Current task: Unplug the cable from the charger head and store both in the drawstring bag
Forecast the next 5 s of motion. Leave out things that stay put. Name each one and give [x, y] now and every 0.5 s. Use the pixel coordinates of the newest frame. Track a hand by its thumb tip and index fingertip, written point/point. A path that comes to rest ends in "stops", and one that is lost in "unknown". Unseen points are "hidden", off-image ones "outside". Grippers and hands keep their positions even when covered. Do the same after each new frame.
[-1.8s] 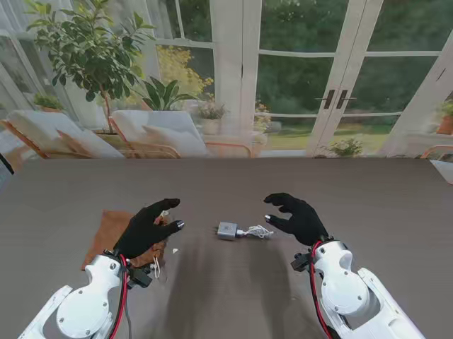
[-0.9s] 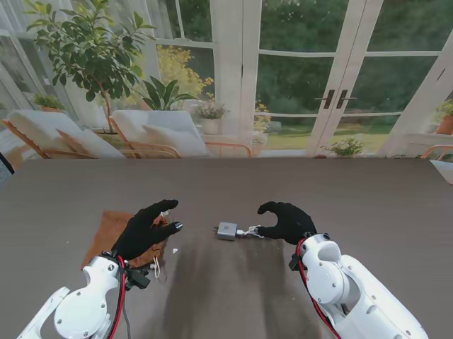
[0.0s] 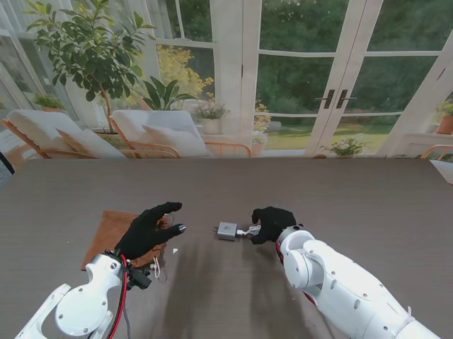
gray charger head: [226, 231] [226, 231] [224, 230] [231, 225] [236, 221] [233, 215] [226, 213] [226, 211] [227, 208] [225, 211] [223, 215]
coiled white USB cable: [256, 232] [255, 231] [251, 231] [253, 220] [252, 210] [250, 203] [246, 201] stops
left robot hand: [185, 227]/[181, 205] [185, 229]/[182, 207] [188, 230]/[184, 208] [194, 219]/[191, 199] [203, 215]/[201, 194] [215, 215]/[217, 187] [227, 213]/[231, 183] [233, 216]/[233, 189] [238, 220]/[233, 196] [238, 224]/[232, 201] [236, 229]/[230, 206]
right robot hand: [252, 241]/[254, 222] [252, 237]/[253, 225] [250, 238]/[247, 224] [251, 225]/[248, 210] [251, 212]/[247, 196] [248, 205]/[245, 188] [244, 204]/[240, 185] stops

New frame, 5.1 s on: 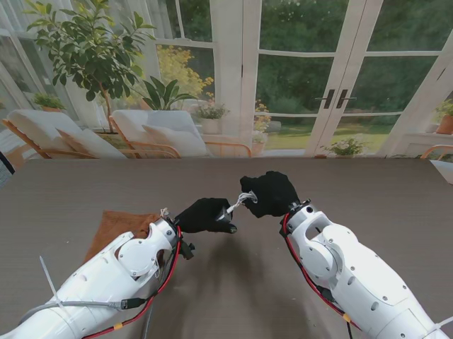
coiled white USB cable: [245, 199] [246, 199] [245, 202] [245, 204] [245, 205] [246, 207] [247, 207] [249, 206] [249, 207] stops
right robot hand: [244, 201]/[241, 184] [246, 201]/[243, 184] [246, 203]/[245, 185] [246, 204]/[245, 188] [247, 205]/[247, 190] [248, 206]/[248, 190] [250, 205]/[250, 189] [251, 203]/[251, 186] [252, 203]/[251, 186] [253, 203]/[253, 185] [256, 204]/[257, 185]

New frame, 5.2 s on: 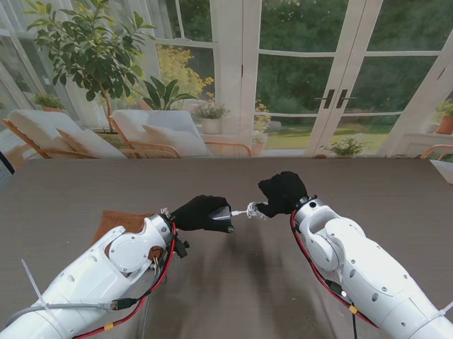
gray charger head: [221, 214] [223, 205] [224, 202] [223, 202] [222, 204] [220, 210] [218, 216] [215, 219] [215, 228] [215, 237] [216, 240]
coiled white USB cable: [253, 210] [249, 208] [246, 209] [245, 212] [246, 213] [248, 214] [253, 212] [268, 211] [266, 208] stops
left robot hand: [233, 230]/[229, 206] [235, 220]/[232, 197] [236, 217]/[233, 194] [236, 217]/[232, 194] [235, 219]/[231, 197] [232, 225]/[228, 203] [230, 231]/[225, 208] [227, 235]/[223, 210] [224, 244]/[223, 219] [221, 253]/[224, 228] [217, 255]/[225, 232]
right robot hand: [257, 206]/[259, 186] [253, 206]/[255, 190] [249, 209]/[248, 195] [247, 212]/[242, 199] [250, 212]/[245, 201] [252, 212]/[249, 202] [257, 210]/[254, 199] [274, 208]/[272, 197] [272, 206]/[271, 196] stops

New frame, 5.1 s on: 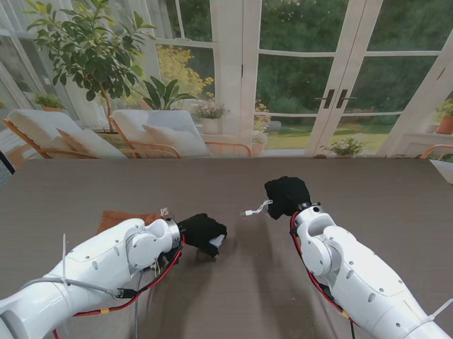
brown drawstring bag: [128, 240] [128, 240] [128, 240] [128, 240] [128, 240] [128, 240] [128, 240] [128, 240] [129, 240] [133, 239] [137, 237]
left robot hand: [216, 256]/[226, 232] [216, 254]/[229, 233] [217, 255]/[230, 234] [219, 256]/[229, 234] [214, 238]/[219, 216] [180, 229]/[173, 213] [159, 229]/[143, 219] [154, 234]/[136, 227] [156, 239]/[141, 232] [156, 233]/[144, 226] [156, 226]/[147, 220]

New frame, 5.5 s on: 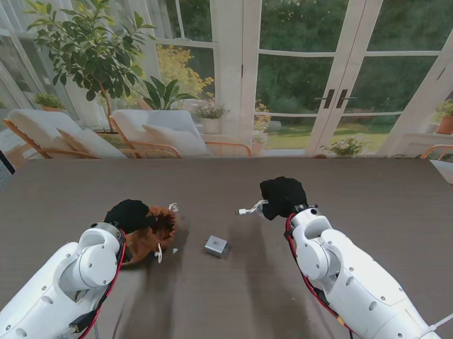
coiled white USB cable: [257, 207] [248, 201] [234, 195] [222, 190] [214, 183] [211, 183] [212, 185] [213, 187] [215, 190] [220, 194] [221, 194]
brown drawstring bag: [140, 235] [154, 229] [177, 216] [190, 208] [200, 205] [205, 205] [206, 204] [207, 205] [210, 206] [211, 207] [210, 211]
left robot hand: [156, 220]/[149, 214] [168, 206]/[158, 199] [180, 192]/[169, 185] [192, 182]/[181, 175] [201, 179]/[191, 172] [208, 178]/[198, 171] [211, 177]/[201, 171] [214, 177]/[203, 171] [215, 178]/[205, 172] [215, 180]/[204, 173] [213, 185]/[202, 177]
right robot hand: [263, 206]/[263, 196] [256, 199]/[255, 188] [242, 194]/[241, 181] [231, 189]/[231, 175] [224, 183]/[225, 170] [221, 184]/[224, 170] [220, 186]/[224, 172] [220, 189]/[224, 175] [221, 192]/[224, 176] [224, 194]/[226, 174] [225, 191]/[228, 173]

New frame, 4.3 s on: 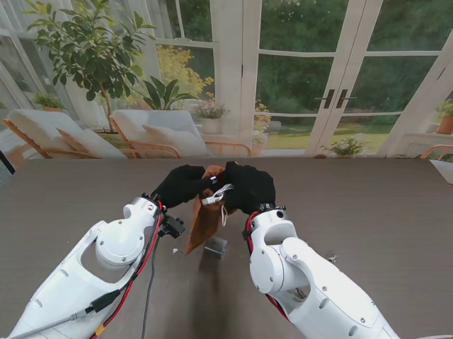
brown drawstring bag: [211, 206] [210, 210] [210, 212] [210, 214] [197, 213] [188, 213] [184, 214] [183, 215] stops
left robot hand: [215, 179]/[205, 172] [214, 183]/[203, 175] [212, 185]/[202, 177] [211, 184]/[200, 177] [200, 183]/[190, 175] [190, 184]/[179, 176] [186, 184]/[176, 177] [185, 186]/[174, 178] stops
right robot hand: [224, 195]/[226, 174] [225, 192]/[227, 173] [226, 194]/[229, 173] [228, 198]/[232, 173] [231, 201]/[235, 177] [229, 225]/[229, 198] [224, 238]/[223, 210] [220, 247]/[219, 218] [215, 255]/[214, 227] [215, 259]/[212, 230] [213, 256]/[212, 230]

